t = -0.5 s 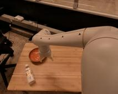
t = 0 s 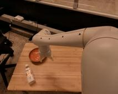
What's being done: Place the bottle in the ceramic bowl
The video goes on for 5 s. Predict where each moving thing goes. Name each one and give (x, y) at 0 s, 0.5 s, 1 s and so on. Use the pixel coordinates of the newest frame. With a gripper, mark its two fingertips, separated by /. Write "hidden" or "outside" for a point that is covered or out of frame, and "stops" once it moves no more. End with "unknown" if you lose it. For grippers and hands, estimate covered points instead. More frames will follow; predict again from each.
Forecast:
robot's right gripper: (41, 62)/(53, 61) (41, 62)/(53, 61) (41, 62)/(53, 61) (41, 62)/(53, 61) (41, 62)/(52, 61) (30, 69)/(42, 65) (20, 74)/(33, 68) (20, 75)/(32, 69) (21, 76)/(32, 70) (22, 77)/(32, 70) (25, 76)/(30, 72)

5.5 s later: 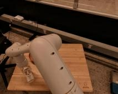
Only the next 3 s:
white plastic bottle: (28, 74) (28, 65) (30, 57) (33, 54) (35, 53) (36, 52) (38, 53)
robot's right gripper: (27, 72)/(28, 72) (27, 64)/(28, 64) (29, 56)/(30, 55) (33, 52)/(33, 52) (32, 52)/(38, 50) (30, 52)/(42, 49) (30, 52)/(42, 49)

